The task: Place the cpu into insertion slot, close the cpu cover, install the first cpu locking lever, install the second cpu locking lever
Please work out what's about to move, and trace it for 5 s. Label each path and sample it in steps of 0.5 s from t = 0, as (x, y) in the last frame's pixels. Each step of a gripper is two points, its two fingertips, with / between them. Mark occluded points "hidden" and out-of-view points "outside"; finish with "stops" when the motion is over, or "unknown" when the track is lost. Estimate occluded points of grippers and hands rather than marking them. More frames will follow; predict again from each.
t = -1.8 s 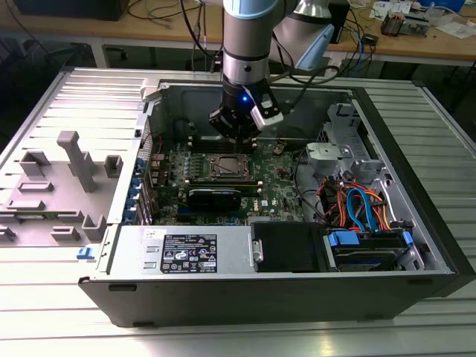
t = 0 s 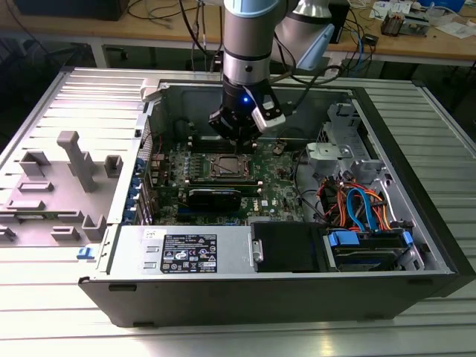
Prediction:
gripper: (239, 152)/(239, 152) (239, 153)/(239, 153) (239, 152)/(239, 152) (239, 154)/(239, 154) (240, 154)/(239, 154) (240, 158)/(240, 158) (240, 159)/(240, 159) stops

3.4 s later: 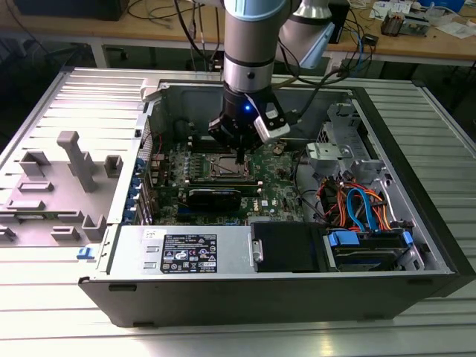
gripper: (240, 160)/(240, 160) (240, 162)/(240, 162) (240, 162)/(240, 162) (240, 162)/(240, 162) (240, 164)/(240, 164) (240, 165)/(239, 165) (240, 164)/(239, 164) (240, 164)/(239, 164) (239, 165)/(239, 165) (238, 167)/(237, 167) (234, 168)/(234, 168)

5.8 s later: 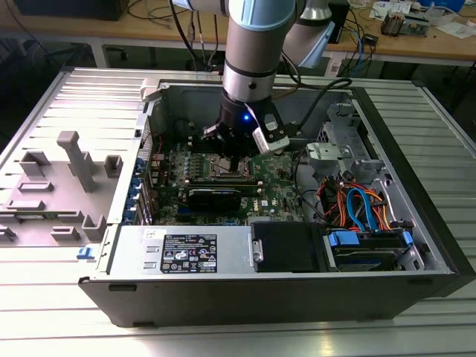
gripper: (234, 168)/(234, 168) (234, 168)/(233, 168) (232, 168)/(232, 168) (229, 169)/(229, 169) (226, 169)/(226, 169) (226, 169)/(226, 169) (226, 169)/(226, 169) (226, 170)/(225, 170) (224, 173)/(223, 173) stops

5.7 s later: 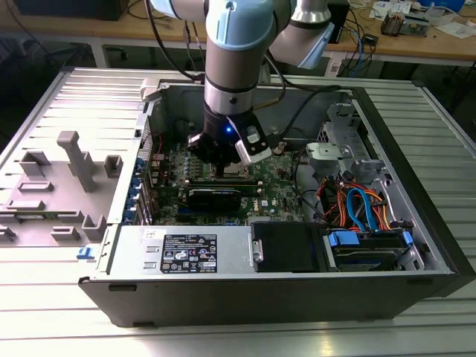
gripper: (220, 173)/(220, 173) (220, 174)/(220, 174) (219, 175)/(219, 175) (217, 175)/(216, 175) (214, 175)/(213, 175) (212, 176)/(211, 176) stops

